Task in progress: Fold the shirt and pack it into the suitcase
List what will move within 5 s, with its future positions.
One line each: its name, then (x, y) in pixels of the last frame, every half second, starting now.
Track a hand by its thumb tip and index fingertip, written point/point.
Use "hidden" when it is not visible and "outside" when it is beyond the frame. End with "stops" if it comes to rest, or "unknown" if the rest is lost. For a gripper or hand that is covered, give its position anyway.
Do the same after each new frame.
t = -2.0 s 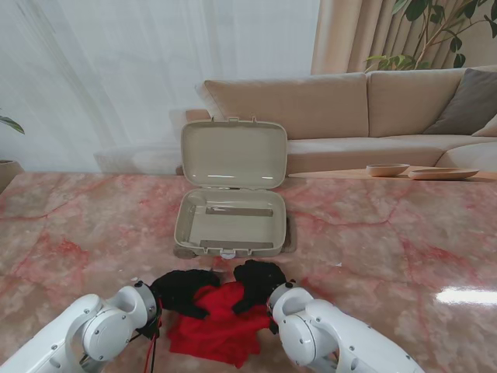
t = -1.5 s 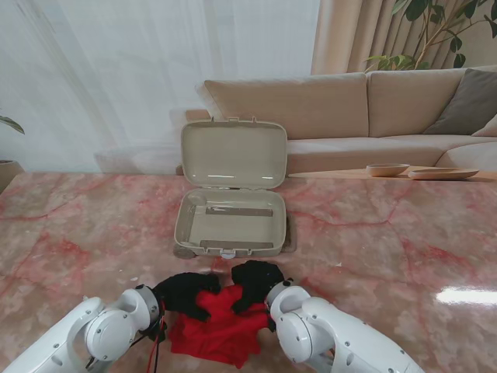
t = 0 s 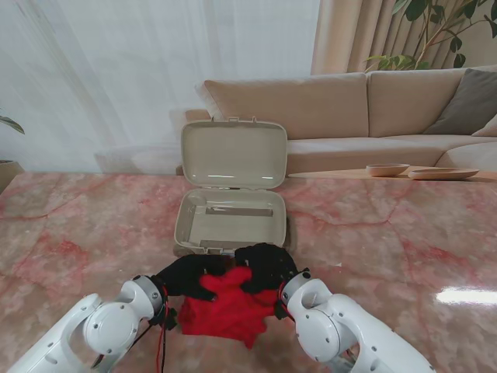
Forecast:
red shirt: (228, 305) (229, 273) (231, 248) (233, 232) (233, 222) stops
left hand: (214, 298)/(223, 272) (216, 271)/(221, 245) (217, 247)/(221, 221) (219, 228)/(220, 204) (220, 217)/(219, 193) (218, 213)/(217, 191) (217, 210)/(217, 189) (217, 212)/(217, 192) (215, 209)/(216, 192) (212, 207)/(213, 191) (208, 204)/(209, 188)
right hand: (243, 288)/(238, 263) (245, 262)/(242, 239) (245, 237)/(243, 215) (246, 219)/(244, 197) (244, 207)/(242, 185) (239, 202)/(238, 182) (238, 200)/(237, 180) (238, 201)/(236, 182) (238, 202)/(238, 184) (239, 203)/(240, 185) (244, 203)/(246, 185)

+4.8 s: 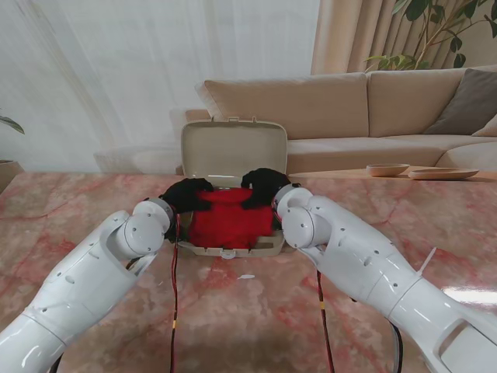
left hand: (210, 206)/(211, 190) (205, 201)/(207, 184) (206, 199)/(207, 180) (208, 211)/(205, 192) (186, 207)/(178, 192) (172, 207)/(161, 200) (171, 214)/(160, 211) (176, 221)/(166, 219) (180, 223)/(172, 221) (184, 223)/(174, 222) (187, 227)/(177, 224)
right hand: (242, 204)/(243, 186) (246, 200)/(250, 185) (248, 200)/(252, 184) (252, 214)/(259, 198) (262, 215)/(276, 201) (277, 216)/(292, 208) (285, 221)/(299, 216) (283, 225)/(296, 221) (279, 227)/(292, 223) (277, 229)/(290, 223) (274, 232)/(288, 224)

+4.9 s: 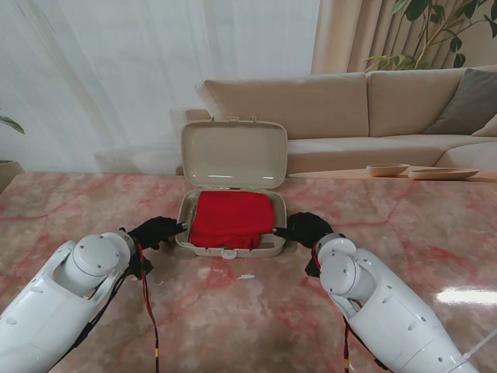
red shirt: (232, 220) (233, 221) (230, 230) (227, 243) (225, 251) stops
small beige suitcase: (233, 189) (233, 190) (231, 199) (229, 212) (228, 218) stops
left hand: (186, 226)/(176, 223) (189, 231)/(178, 226) (184, 242)/(173, 235) (180, 254)/(169, 246) (177, 262)/(167, 252) (176, 265)/(166, 254) (174, 265)/(166, 254) (161, 262)/(159, 251) (151, 251)/(149, 239) (150, 247)/(147, 235) (151, 246)/(147, 233)
right hand: (274, 231)/(288, 224) (273, 238)/(287, 227) (270, 252)/(286, 239) (267, 271)/(284, 257) (265, 285)/(283, 268) (268, 287)/(284, 272) (273, 284)/(286, 272) (286, 263)/(300, 255) (301, 221)/(318, 202) (297, 192)/(310, 174) (289, 184)/(301, 169)

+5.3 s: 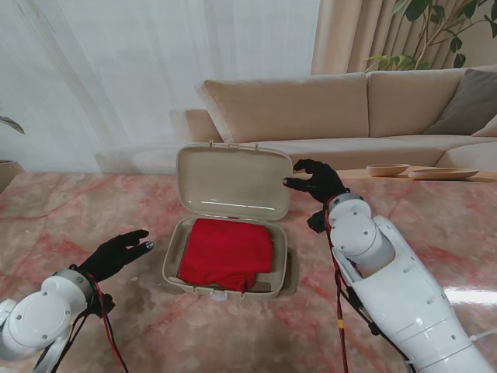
small beige suitcase: (230, 220) (230, 220) (229, 223) (228, 226) (228, 232) (227, 237) (227, 243) (226, 249) (225, 250) stops
right hand: (284, 182)/(295, 168) (279, 181)/(293, 168) (278, 181)/(293, 169) (278, 187)/(293, 173) (279, 198)/(291, 181) (279, 208)/(290, 189) (280, 219)/(290, 200) (283, 233)/(293, 219) (286, 241)/(295, 229) (288, 250)/(297, 240) (289, 258)/(299, 248)

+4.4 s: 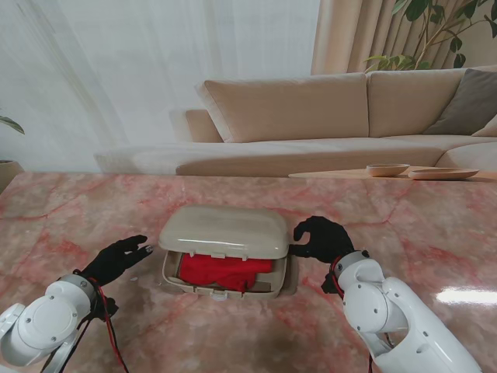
left hand: (151, 249)/(146, 238) (151, 249)/(146, 239) (151, 249)/(146, 240) (151, 250)/(146, 241) (149, 249)/(145, 239) (146, 242)/(149, 228) (159, 247)/(172, 233) (171, 272)/(189, 260) (183, 301)/(202, 291) (194, 322)/(210, 311) (200, 323)/(213, 311)
right hand: (288, 249)/(297, 238) (289, 257)/(299, 247) (289, 264)/(301, 255) (289, 261)/(302, 251) (252, 250)/(258, 236) (226, 251)/(222, 238) (224, 254)/(217, 243) stops

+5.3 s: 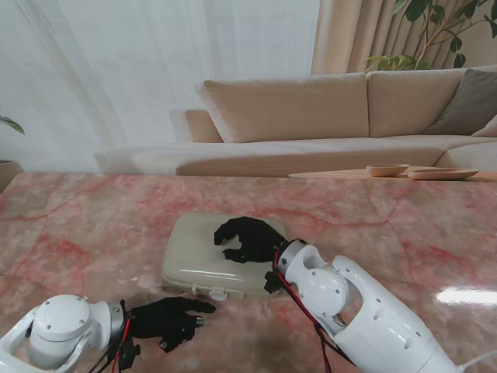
left hand: (203, 321)/(215, 309) (207, 315)/(219, 302) (208, 315)/(221, 302) (207, 317)/(223, 303) (207, 315)/(225, 300) (206, 311)/(224, 300) (206, 308)/(225, 296) (202, 301)/(221, 289) (193, 280)/(212, 268) (177, 244)/(191, 234) (165, 217)/(173, 207)
right hand: (224, 253)/(217, 242) (224, 253)/(217, 242) (224, 253)/(217, 242) (224, 252)/(217, 242) (224, 252)/(217, 242) (224, 252)/(217, 242) (224, 251)/(217, 242) (229, 249)/(223, 238) (237, 243)/(236, 231) (257, 230)/(260, 216) (280, 225)/(285, 211)

